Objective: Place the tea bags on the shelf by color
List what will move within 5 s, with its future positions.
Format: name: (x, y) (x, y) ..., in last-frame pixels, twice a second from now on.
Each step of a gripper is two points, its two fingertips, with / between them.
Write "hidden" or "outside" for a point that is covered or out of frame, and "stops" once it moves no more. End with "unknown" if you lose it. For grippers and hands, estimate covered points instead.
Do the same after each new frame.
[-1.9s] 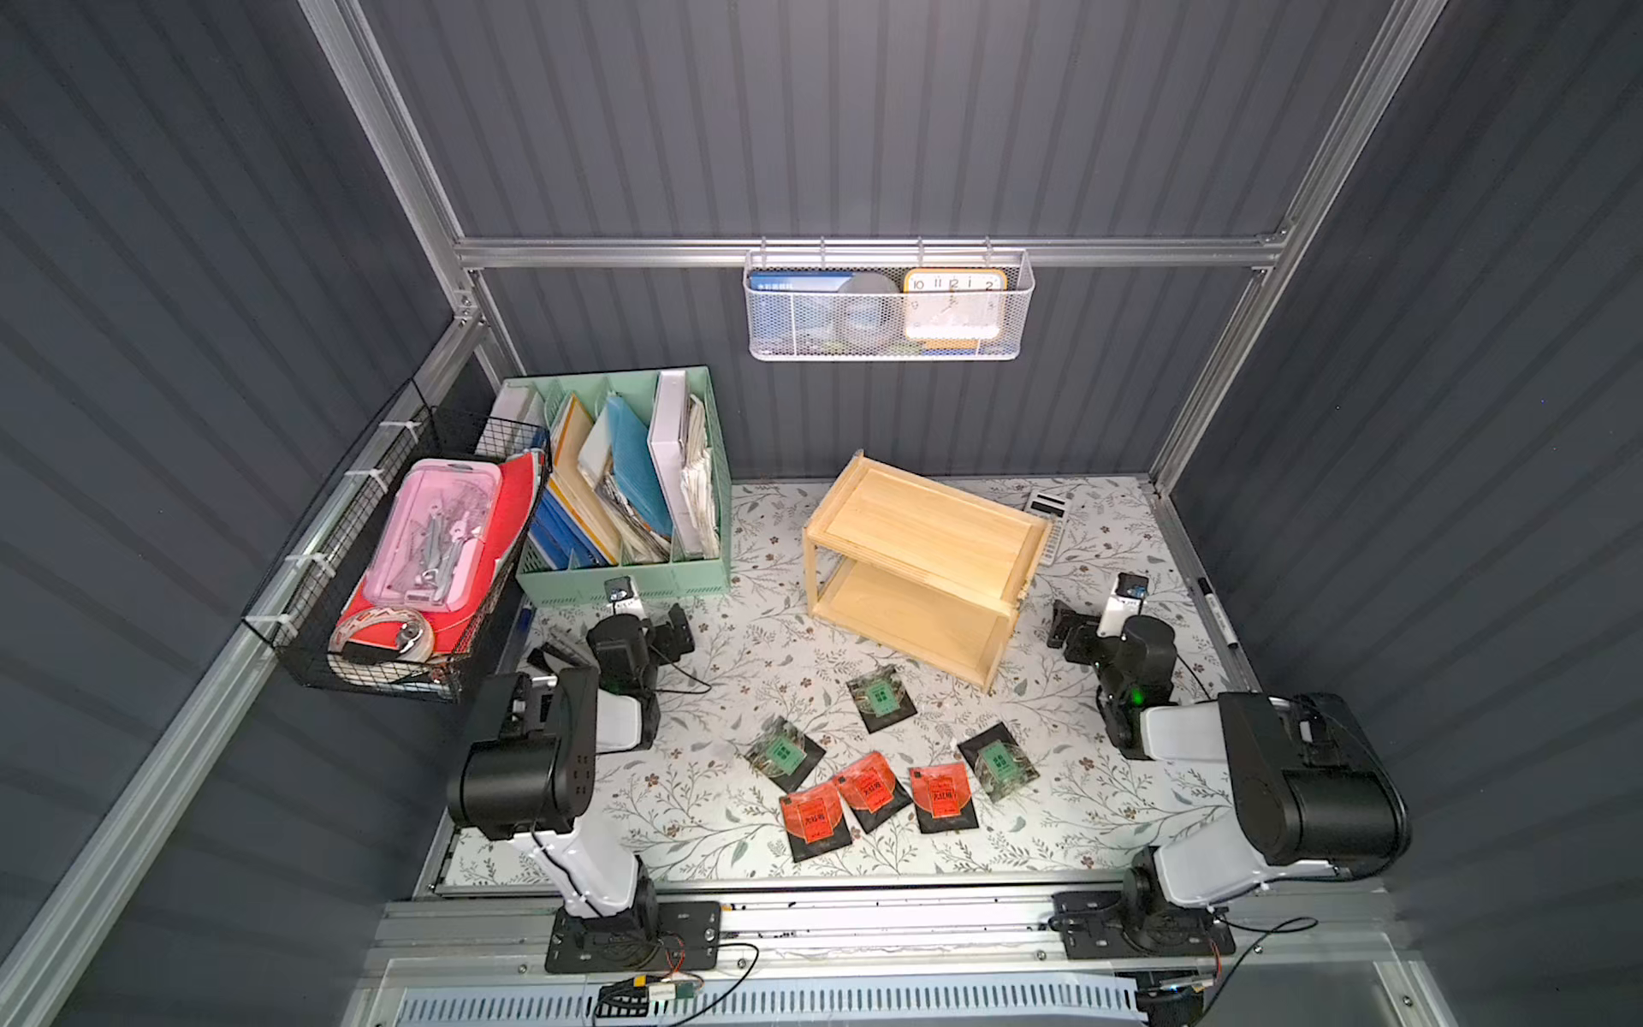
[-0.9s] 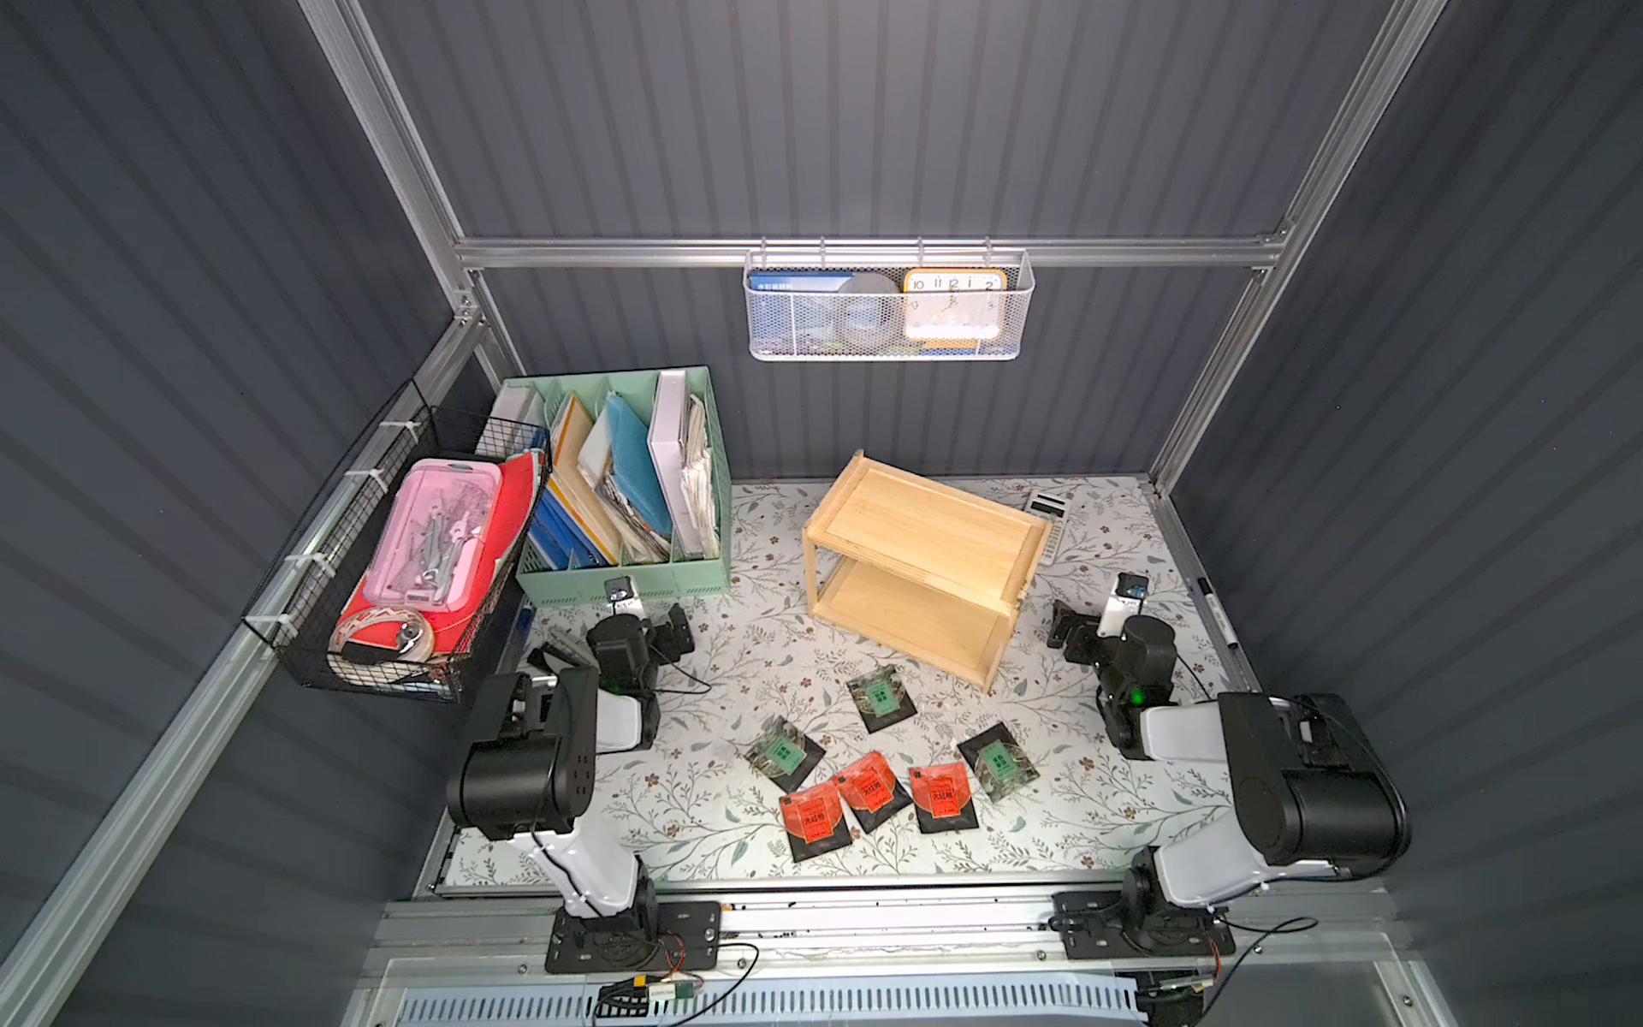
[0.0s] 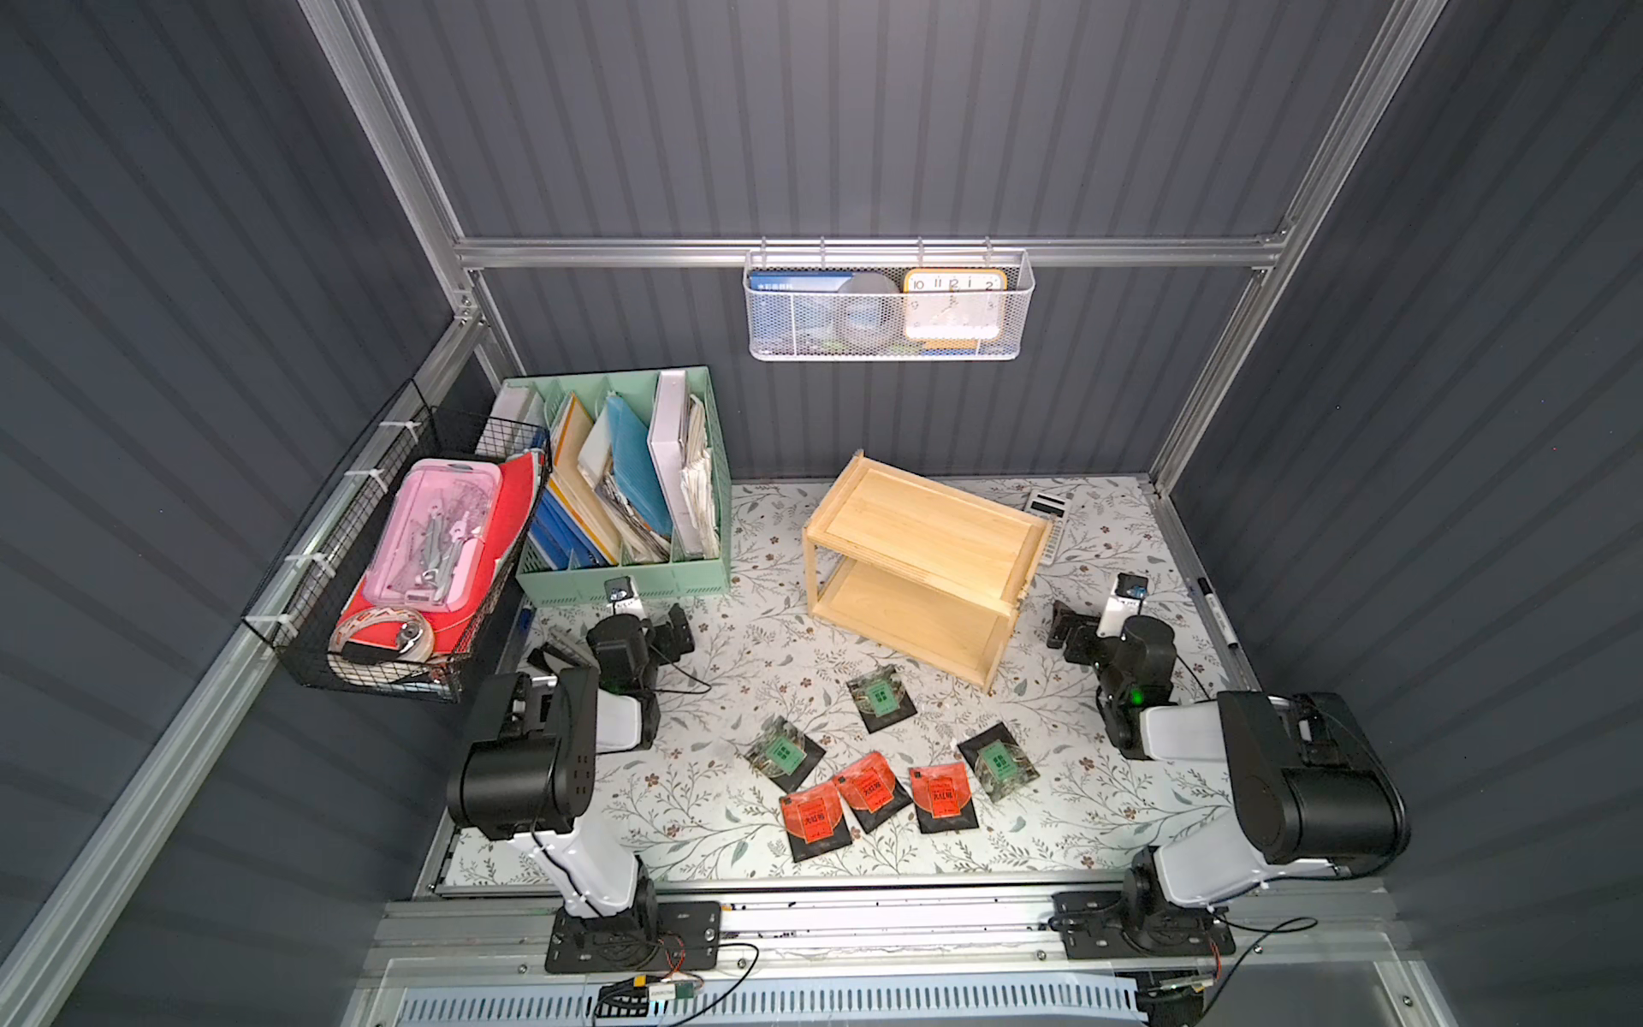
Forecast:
robot's left gripper: (610, 623)/(669, 609) (603, 596)/(663, 581) (604, 602)/(656, 566) (679, 652)/(725, 615) (699, 696)/(741, 651) (718, 730)/(754, 682) (726, 740)/(759, 691) (726, 744)/(759, 694) (723, 749)/(757, 698) (723, 752)/(757, 700) (723, 763)/(757, 711)
robot's right gripper: (1053, 604)/(1112, 613) (1069, 595)/(1130, 608) (1090, 604)/(1150, 630) (1026, 679)/(1077, 711) (970, 736)/(1019, 760) (888, 760)/(942, 773) (824, 735)/(868, 744) (797, 741)/(822, 745) (796, 747)/(810, 750) stops

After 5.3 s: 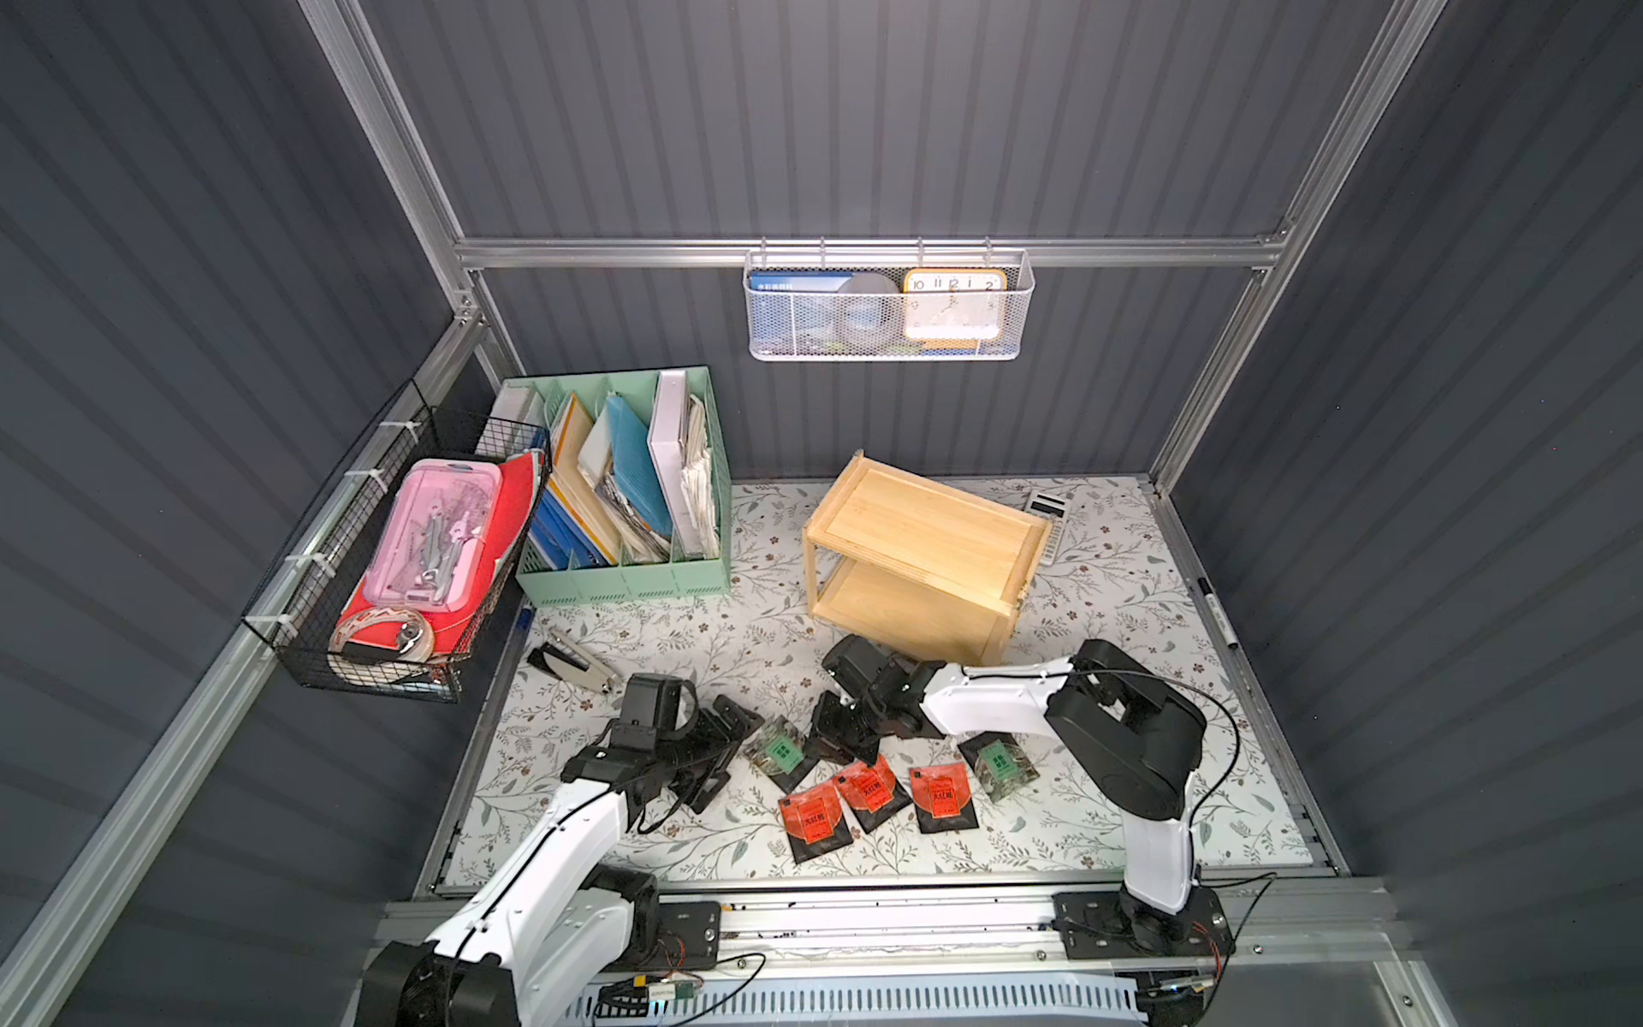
green tea bag: (783, 752) (780, 752) (780, 752) (780, 752) (780, 751) (782, 748) (783, 744) (785, 730) (793, 714) (812, 705) (825, 695)
robot's left gripper: (726, 770)/(757, 718) (733, 768)/(757, 721) (739, 764)/(757, 724) (746, 755)/(762, 719) (749, 752)/(763, 721) (754, 750)/(764, 725) (759, 741)/(763, 733) (761, 732)/(761, 732) (769, 701)/(769, 701) (789, 696)/(789, 696) (802, 680)/(802, 680)
robot's right gripper: (803, 752)/(808, 755) (801, 754)/(806, 758) (799, 757)/(803, 761) (798, 758)/(802, 762) (798, 759)/(802, 762) (796, 759)/(801, 762) (796, 758)/(801, 762) (793, 748)/(811, 760) (804, 721)/(832, 733) (871, 710)/(895, 719) (884, 699)/(902, 709)

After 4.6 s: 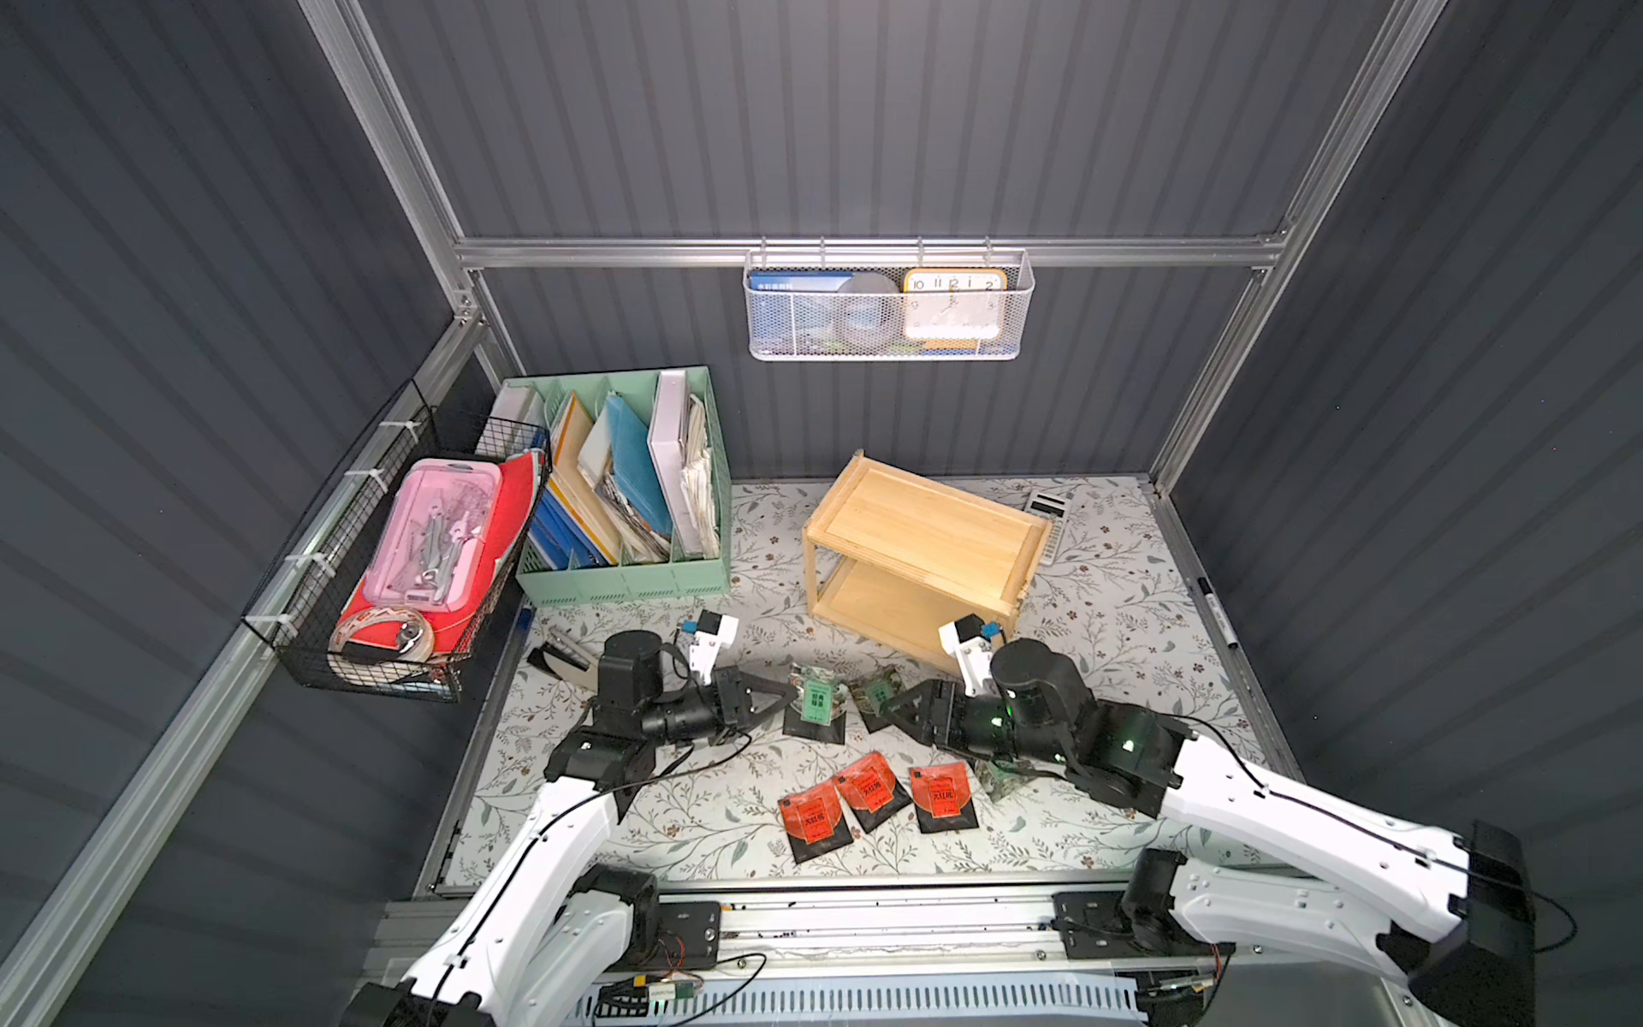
green tea bag: (816, 703) (827, 693) (827, 693) (827, 691) (827, 691) (861, 637) (843, 612) (816, 593) stops
robot's left gripper: (793, 693)/(793, 693) (803, 681)/(803, 681) (803, 681)/(803, 681) (802, 680)/(802, 680) (785, 673)/(801, 659) (740, 664)/(763, 619) (738, 643)/(749, 595) (750, 627)/(757, 585) (770, 610)/(775, 586) (775, 598)/(776, 592) (775, 594)/(775, 594)
robot's right gripper: (881, 710)/(903, 719) (876, 692)/(893, 702) (849, 671)/(861, 680) (844, 669)/(849, 674) (848, 667)/(849, 668) (889, 617)/(889, 618) (873, 599)/(874, 601) (842, 581)/(842, 582) (827, 576)/(827, 577) (827, 576)/(828, 578) (830, 562)/(841, 587)

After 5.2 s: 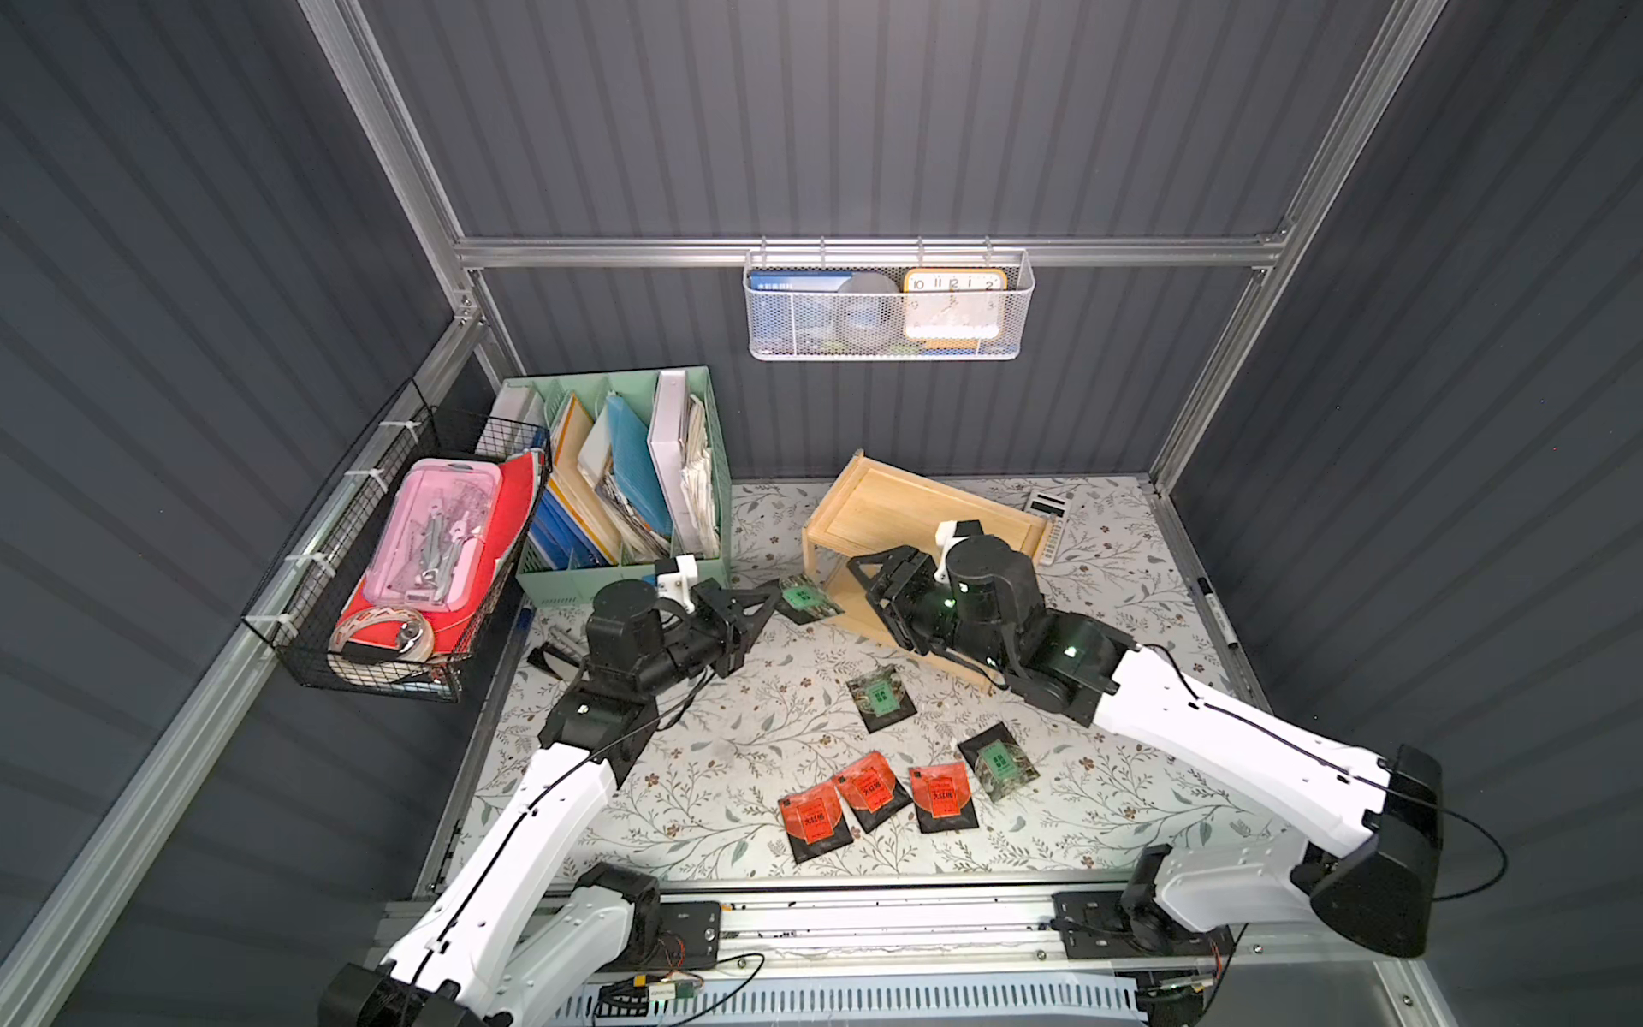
green tea bag: (804, 598) (799, 620) (811, 632) (829, 621) (843, 610) stops
robot's left gripper: (774, 594)/(774, 594) (769, 619)/(769, 619) (787, 629)/(787, 629) (815, 618)/(815, 618) (828, 603)/(828, 603) (833, 596)/(833, 596) stops
robot's right gripper: (850, 563)/(868, 594) (930, 566)/(968, 598) (966, 592)/(1028, 615) (981, 618)/(1045, 629) (993, 620)/(1060, 628) (1001, 619)/(1067, 627) (1008, 622)/(1075, 629) stops

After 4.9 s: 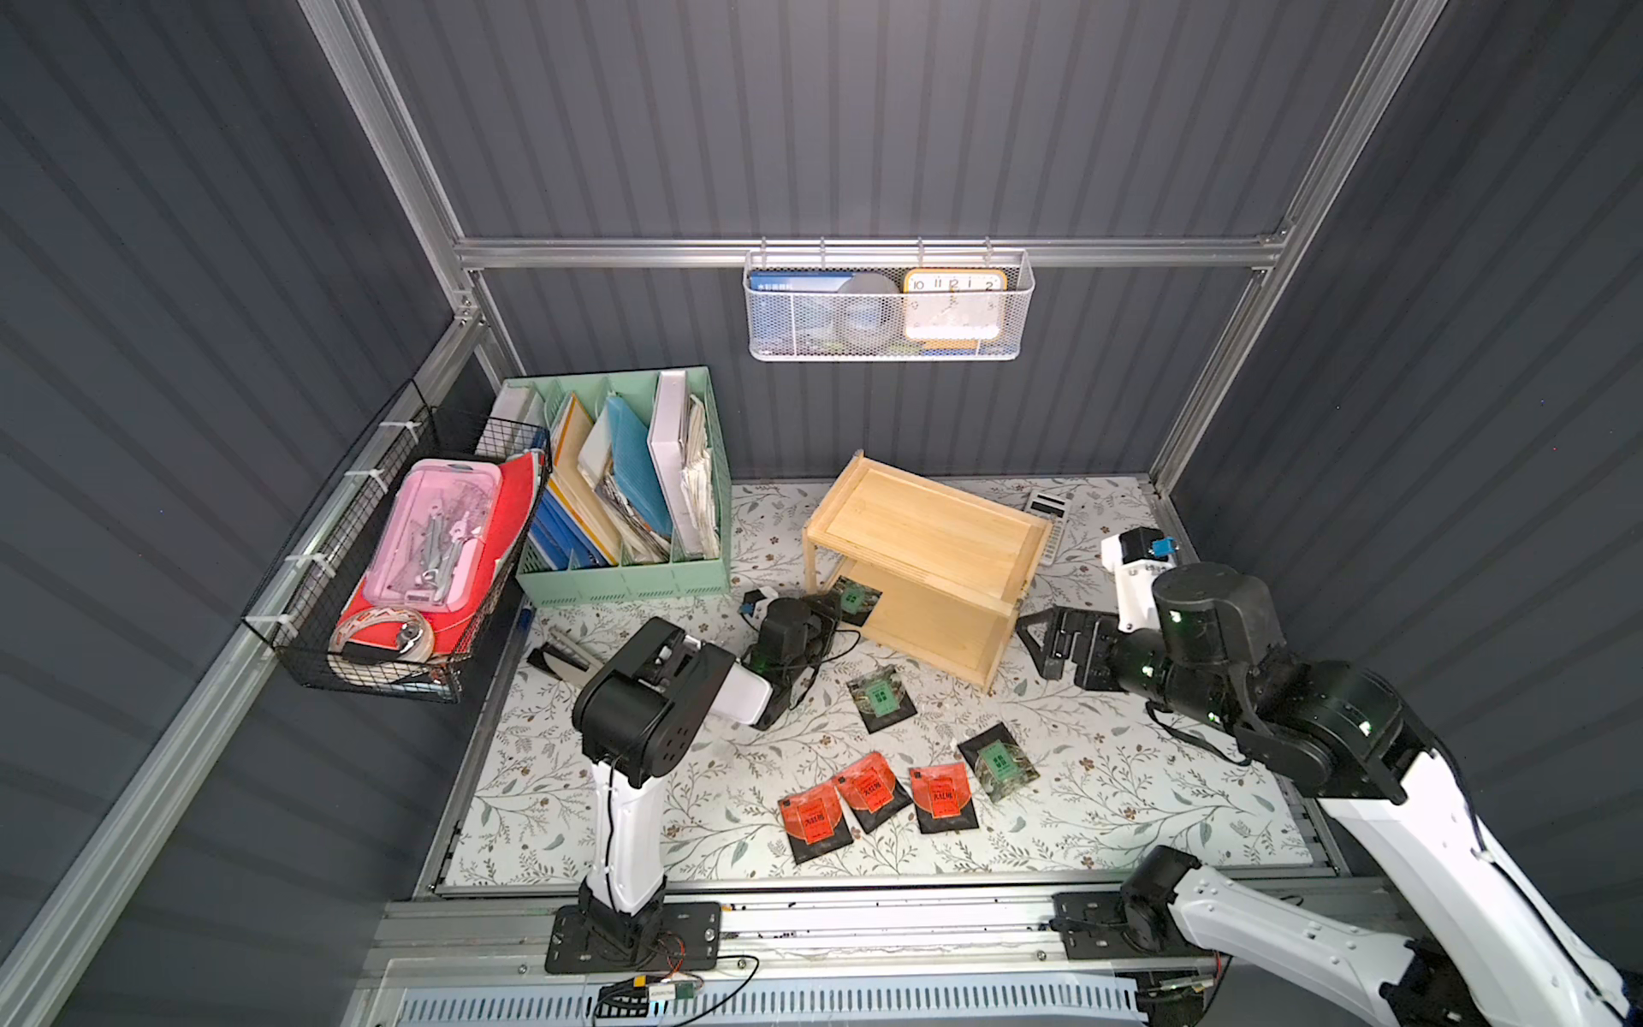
robot's left gripper: (829, 608)/(834, 593) (828, 608)/(835, 586) (815, 616)/(826, 588) (803, 614)/(819, 579) (778, 649)/(807, 600) (791, 676)/(828, 630) (769, 702)/(809, 657) (756, 713)/(797, 667) (748, 717)/(790, 671) (746, 722)/(788, 675) (743, 733)/(786, 685)
robot's right gripper: (1017, 624)/(1084, 630) (1021, 624)/(1088, 631) (1023, 624)/(1090, 631) (1015, 638)/(1079, 643) (971, 711)/(1019, 710) (931, 763)/(971, 761) (891, 735)/(934, 728) (880, 717)/(912, 713) (875, 701)/(906, 699) (868, 709)/(899, 708) (843, 715)/(872, 717)

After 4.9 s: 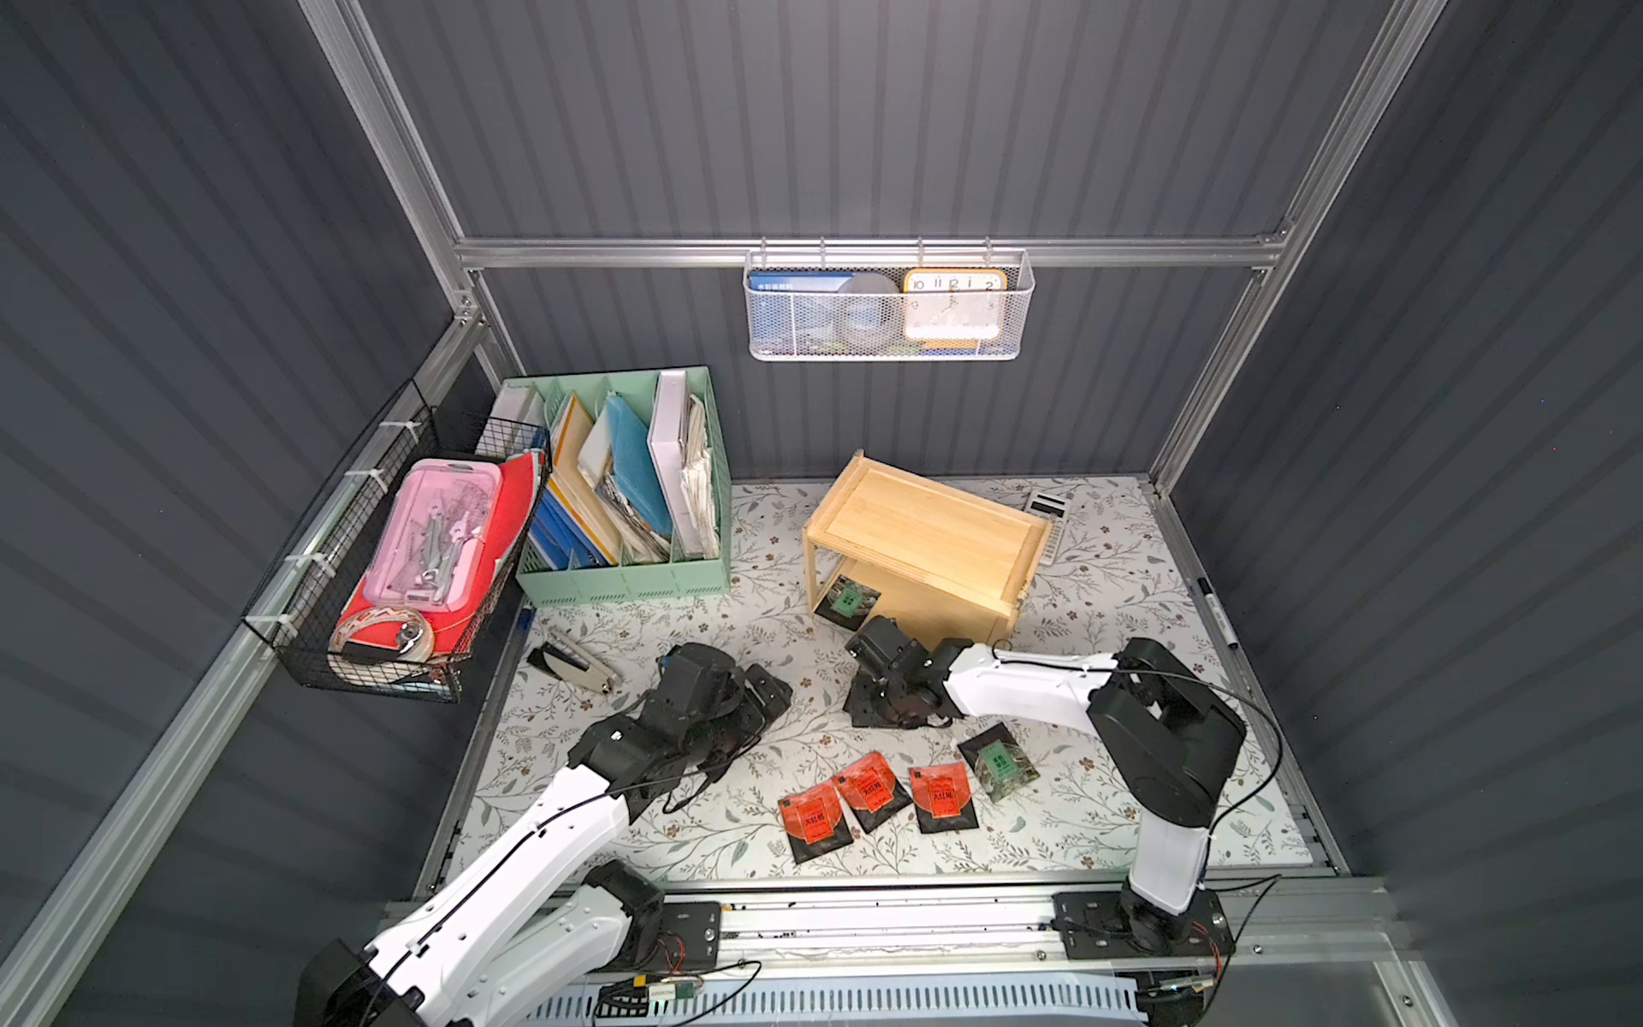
green tea bag: (875, 701) (864, 709) (852, 717) stops
robot's left gripper: (744, 732)/(786, 684) (743, 735)/(785, 687) (742, 745)/(782, 696) (755, 739)/(794, 691) (767, 734)/(805, 688) (780, 728)/(816, 683) (797, 722)/(825, 688) (807, 719)/(827, 694) (819, 712)/(833, 695) stops
robot's right gripper: (849, 713)/(878, 714) (825, 726)/(854, 729) (809, 738)/(837, 741) (830, 719)/(854, 723) (841, 718)/(864, 723) (847, 722)/(870, 728) (845, 720)/(868, 726) (845, 719)/(867, 726) (846, 719)/(868, 726) (846, 719)/(868, 726) (851, 721)/(882, 730)

